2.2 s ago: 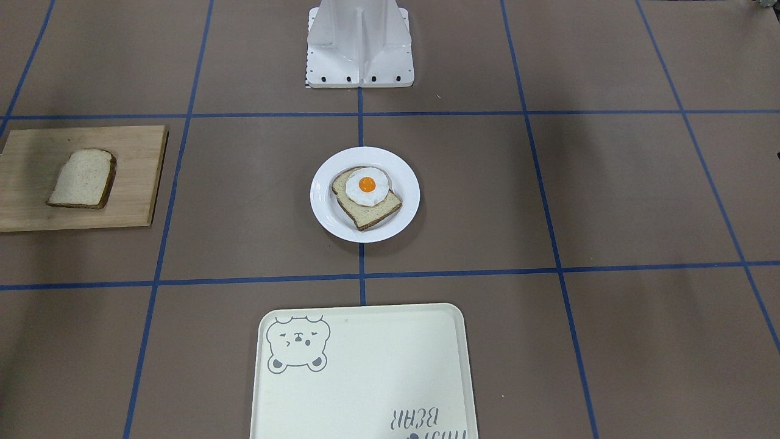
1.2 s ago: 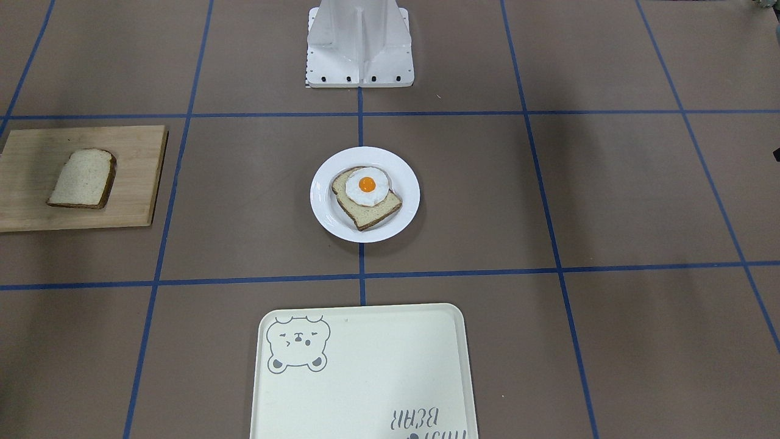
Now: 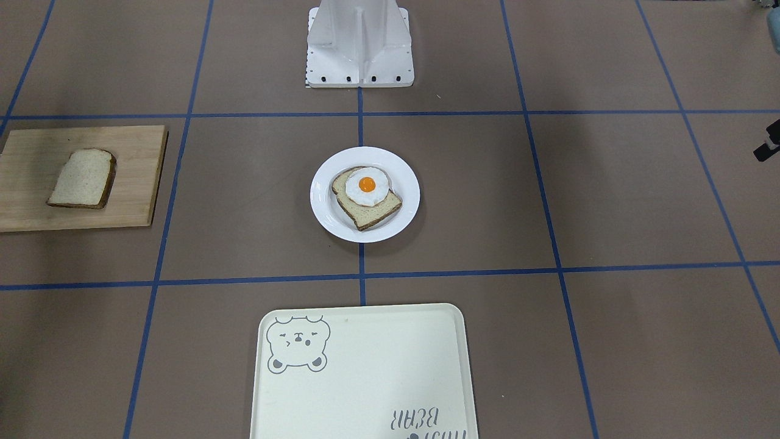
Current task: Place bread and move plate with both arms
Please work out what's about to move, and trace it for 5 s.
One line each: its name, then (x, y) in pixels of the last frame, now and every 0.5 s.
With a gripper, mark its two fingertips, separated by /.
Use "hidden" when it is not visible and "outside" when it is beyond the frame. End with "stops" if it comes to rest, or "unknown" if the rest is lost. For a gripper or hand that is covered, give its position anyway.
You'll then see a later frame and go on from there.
plain bread slice: (83, 178) (83, 178) (83, 178) (83, 178) (83, 178) (83, 178) (83, 178) (84, 178) (105, 179) (179, 181) (253, 183)
robot's left gripper: outside/(759, 158) outside/(754, 152) outside/(746, 152) outside/(743, 153) outside/(743, 153) outside/(743, 152) outside/(744, 151) outside/(744, 149) outside/(744, 147) outside/(740, 145) (773, 152)/(734, 142)
robot's right gripper: outside outside outside (45, 191)/(7, 202) (68, 183)/(31, 193) (74, 182)/(39, 192) (73, 184)/(48, 191) (67, 188)/(58, 190) (65, 189)/(62, 190) (88, 191)/(87, 191) (201, 194)/(200, 195)

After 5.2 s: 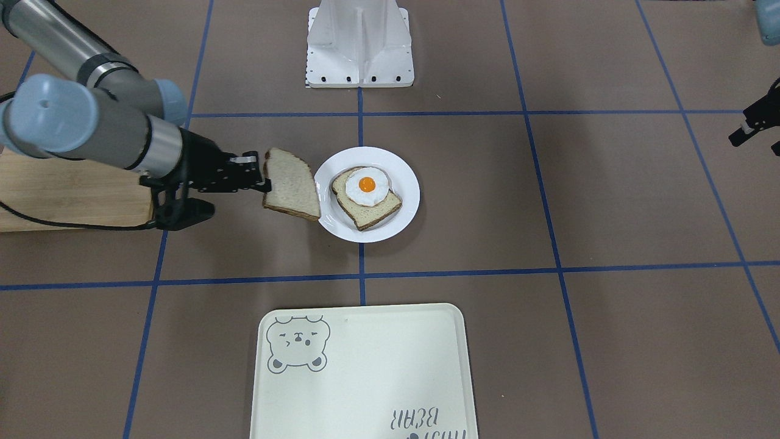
plain bread slice: (290, 184) (364, 175) (371, 180) (371, 186) (369, 191) (364, 193) stops
robot's left gripper: (773, 153)/(733, 143) (773, 154)/(733, 145) (772, 154)/(733, 145) (771, 154)/(732, 145) (763, 157)/(723, 147) (680, 177)/(644, 170) (536, 181)/(503, 179) (461, 182)/(432, 182) (428, 177)/(403, 175) (420, 177)/(399, 176) (415, 178)/(397, 177)
robot's right gripper: (271, 187)/(270, 187) (351, 172)/(350, 173) (358, 177)/(357, 178) (353, 187)/(352, 188) (355, 194)/(347, 197) (342, 189)/(303, 205) (267, 223)/(227, 233) (245, 233)/(205, 242) stops

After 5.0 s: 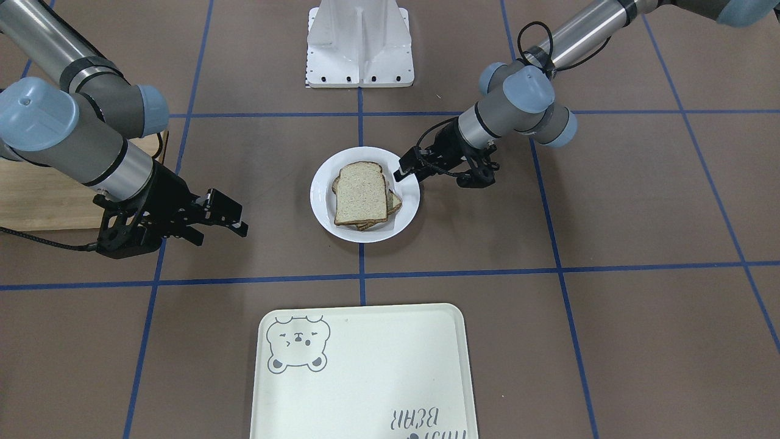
plain bread slice: (362, 194) (354, 195) (346, 196) (346, 222) (352, 274) (358, 337) (362, 396) stops
white round plate: (364, 194) (359, 194) (353, 195) (353, 220) (358, 269) (362, 328) (364, 381) stops
dark-crusted bread slice: (366, 199) (360, 199) (355, 200) (356, 225) (363, 273) (367, 333) (369, 386) stops
fried egg: hidden hidden (351, 187) (353, 210) (358, 257) (360, 317) (359, 372) (357, 370) stops
robot's left gripper: (415, 179)/(397, 177) (408, 177)/(392, 176) (392, 172)/(389, 171) (382, 169)/(381, 169) (381, 211)/(381, 210) (393, 291)/(392, 291) (370, 327)/(369, 328) (366, 325)/(365, 326) (364, 293)/(358, 305) (395, 251)/(386, 264) (468, 266)/(447, 272)
robot's right gripper: (244, 233)/(204, 241) (245, 232)/(204, 241) (245, 232)/(205, 241) (227, 238)/(186, 245) (159, 255)/(116, 263) (135, 257)/(91, 265) (133, 259)/(89, 266) (132, 258)/(88, 266) (129, 258)/(85, 265) (121, 260)/(77, 267) (77, 277)/(30, 281)

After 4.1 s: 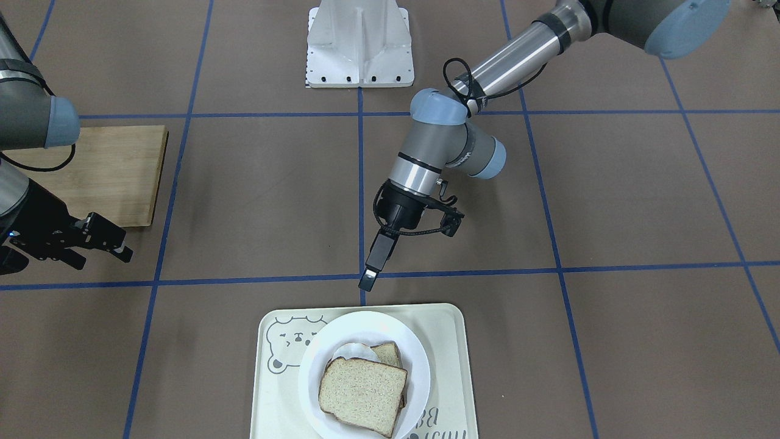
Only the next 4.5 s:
robot's left gripper: (372, 275)/(365, 289) (407, 250)/(394, 260) (502, 279)/(477, 286) (653, 305)/(608, 318) outside/(732, 307) outside outside/(773, 187) outside/(761, 177) outside/(760, 178) outside/(750, 179)
robot's right gripper: (129, 258)/(85, 265) (108, 264)/(63, 270) (65, 288)/(13, 291) (10, 310)/outside outside outside outside outside (11, 232)/outside (33, 230)/outside

